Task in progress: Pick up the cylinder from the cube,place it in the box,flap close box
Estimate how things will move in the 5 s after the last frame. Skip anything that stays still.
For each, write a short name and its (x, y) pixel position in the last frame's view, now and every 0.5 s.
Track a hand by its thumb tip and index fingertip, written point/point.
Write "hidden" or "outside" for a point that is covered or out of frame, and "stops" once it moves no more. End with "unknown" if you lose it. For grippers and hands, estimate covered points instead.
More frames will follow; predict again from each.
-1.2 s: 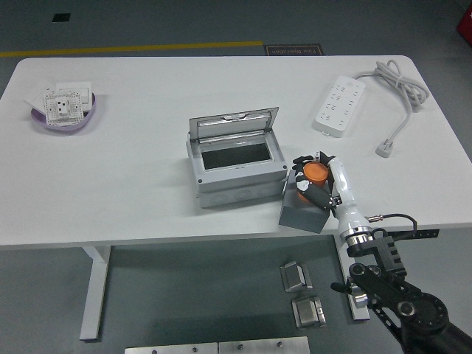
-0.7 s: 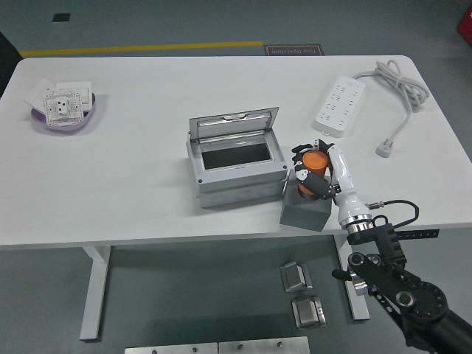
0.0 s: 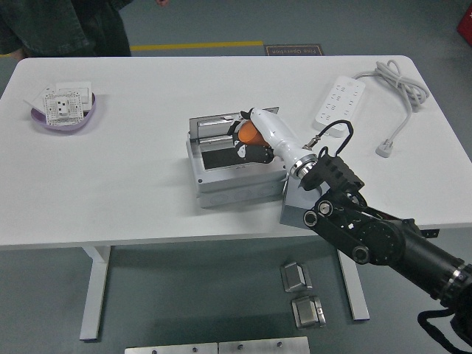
orange cylinder: (255, 138) (249, 139) (230, 153) hidden hidden hidden hidden hidden hidden hidden hidden
transparent hinged box lid: (234, 124) (232, 120) (231, 119) (230, 120) (230, 125) (230, 132) (233, 144) (235, 150) stops
white and black robot hand: (237, 144)/(229, 133) (233, 149)/(225, 138) (219, 158)/(206, 129) (217, 149)/(203, 108) (219, 140)/(209, 103) (215, 141)/(211, 113) (215, 158)/(209, 132) (216, 168)/(211, 143) (225, 164)/(222, 139) (279, 142)/(280, 119) (359, 111)/(367, 92)
human hand: (159, 4)/(164, 5) (206, 77)/(212, 85) (216, 103)/(223, 117) (216, 97)/(223, 124) (216, 93)/(224, 127) (218, 93)/(224, 124) (218, 92)/(223, 125) (211, 97)/(222, 128) (175, 101)/(187, 114) outside outside

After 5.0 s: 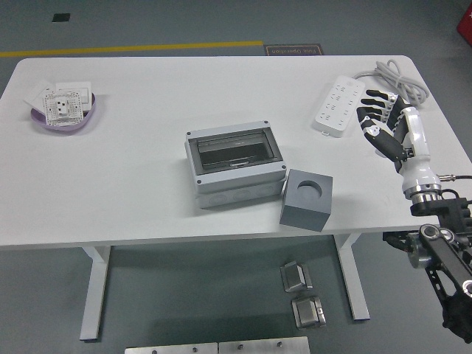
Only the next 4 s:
white and black robot hand: (359, 111)/(367, 92) (437, 83)/(418, 72) (428, 77)/(425, 63) (409, 82)/(420, 64) (392, 90)/(411, 68) (381, 98)/(407, 73) (379, 101)/(405, 76) (390, 91)/(407, 70) (406, 87)/(407, 70)

